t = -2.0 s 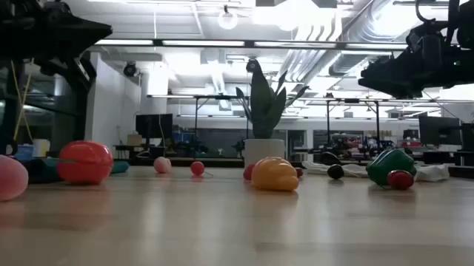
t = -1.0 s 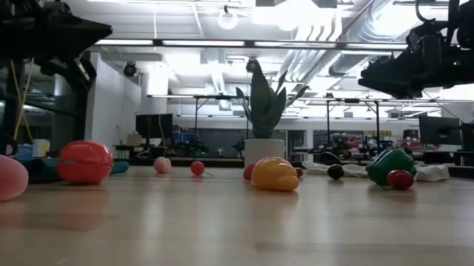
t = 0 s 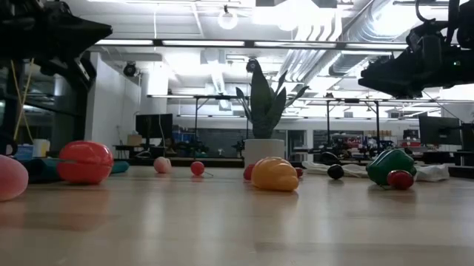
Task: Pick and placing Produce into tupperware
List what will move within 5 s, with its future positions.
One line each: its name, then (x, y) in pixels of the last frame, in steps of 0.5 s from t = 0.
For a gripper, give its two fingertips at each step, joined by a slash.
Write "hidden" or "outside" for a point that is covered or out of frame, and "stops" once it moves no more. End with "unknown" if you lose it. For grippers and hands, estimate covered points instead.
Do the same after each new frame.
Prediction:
robot's left gripper: (112, 30)/(112, 30) (112, 25)/(112, 25) (108, 1)/(108, 1) outside outside outside outside outside outside outside (107, 3)/(107, 3)
robot's right gripper: (360, 77)/(358, 84) (360, 72)/(359, 86) (359, 64)/(359, 87) (359, 66)/(359, 89) (358, 70)/(360, 93) (359, 63)/(359, 86) (357, 42)/(358, 66) (336, 43)/(342, 65) (344, 52)/(346, 73) (355, 76)/(350, 91) (359, 83)/(350, 94)

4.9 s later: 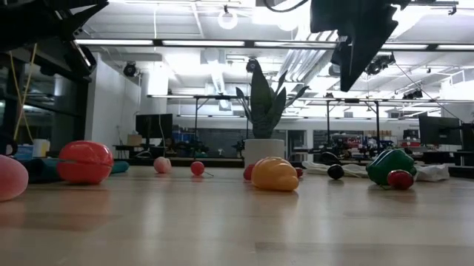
robot's right gripper: (354, 80)/(346, 91) (369, 93)/(357, 102) (369, 93)/(357, 102) (374, 109)/(360, 115) (374, 118)/(359, 124) (380, 118)/(364, 124) (408, 117)/(391, 124) (395, 129)/(377, 134) (398, 140)/(380, 146) (396, 141)/(378, 147) (398, 141)/(376, 147)

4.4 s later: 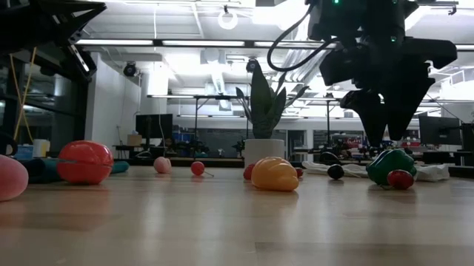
green toy bell pepper: (391, 168) (391, 168) (391, 168) (391, 168) (390, 168) (389, 168) (387, 168) (386, 168) (386, 167) (378, 159) (359, 140)
robot's right gripper: (395, 141)/(377, 146) (397, 141)/(377, 147) (396, 150)/(372, 153) (402, 171)/(375, 171) (427, 186)/(398, 183) (408, 180)/(383, 178) (400, 179)/(377, 178) (397, 179)/(376, 177) (396, 179)/(376, 177) (392, 174)/(374, 173) (357, 147)/(345, 150)

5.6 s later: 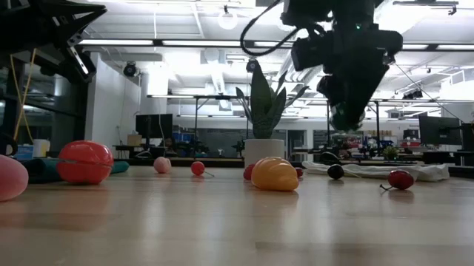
green toy bell pepper: (347, 115) (331, 77) (326, 44) (334, 23) (347, 14) (362, 7) (377, 1) hidden hidden hidden hidden
robot's left gripper: (104, 8)/(104, 8) (104, 8)/(104, 8) (102, 6)/(102, 6) (101, 5)/(101, 5) (100, 4)/(100, 4) (97, 1)/(97, 1) (97, 1)/(97, 1) outside outside outside outside
robot's right gripper: (351, 123)/(340, 128) (329, 80)/(322, 92) (325, 41)/(319, 58) (334, 23)/(329, 42) (340, 10)/(340, 29) (355, 5)/(361, 24) outside/(381, 12) outside outside outside outside

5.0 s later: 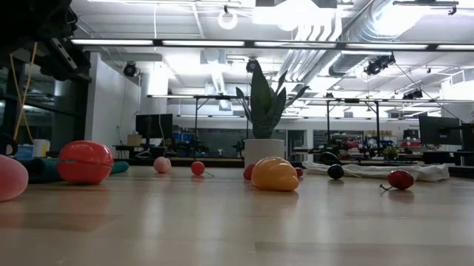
robot's left gripper: outside outside outside outside outside outside outside (76, 2)/(76, 2) stops

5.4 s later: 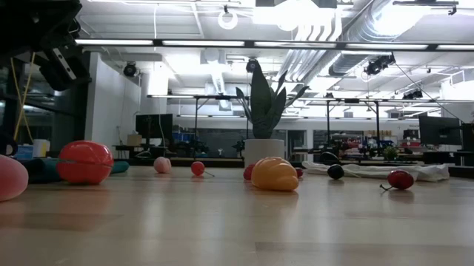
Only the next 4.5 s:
robot's left gripper: (76, 3)/(76, 3) (76, 3)/(76, 3) (76, 7)/(76, 7) (76, 7)/(76, 7) (76, 8)/(76, 8) (80, 10)/(80, 10) (84, 12)/(84, 12) (83, 11)/(83, 11) (83, 11)/(83, 11) (78, 9)/(78, 9)
robot's right gripper: outside outside outside outside outside outside outside outside/(367, 15) (349, 44)/(358, 57) (344, 62)/(355, 70)

